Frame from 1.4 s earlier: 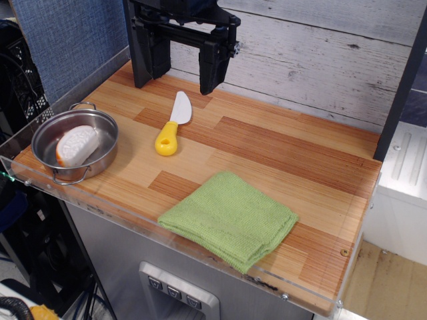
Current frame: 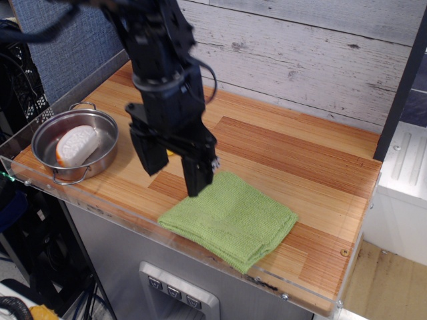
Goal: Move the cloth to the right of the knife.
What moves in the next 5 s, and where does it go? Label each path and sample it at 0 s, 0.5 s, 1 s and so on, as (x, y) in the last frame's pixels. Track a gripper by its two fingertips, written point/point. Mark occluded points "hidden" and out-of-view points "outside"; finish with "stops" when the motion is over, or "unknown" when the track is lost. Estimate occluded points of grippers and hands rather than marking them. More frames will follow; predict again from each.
green folded cloth: (230, 219) (230, 219) (230, 219) (226, 201) (244, 169) (267, 146) (254, 167) (264, 172) stops
black robot gripper: (154, 173)/(195, 195) (187, 185)/(228, 213) (216, 216)/(254, 247) (215, 192)/(251, 221) (234, 160)/(270, 182) (255, 134)/(292, 154) (242, 129)/(280, 156) (232, 97)/(275, 118) (225, 82)/(268, 101) (218, 78)/(260, 95) (217, 77)/(259, 93)

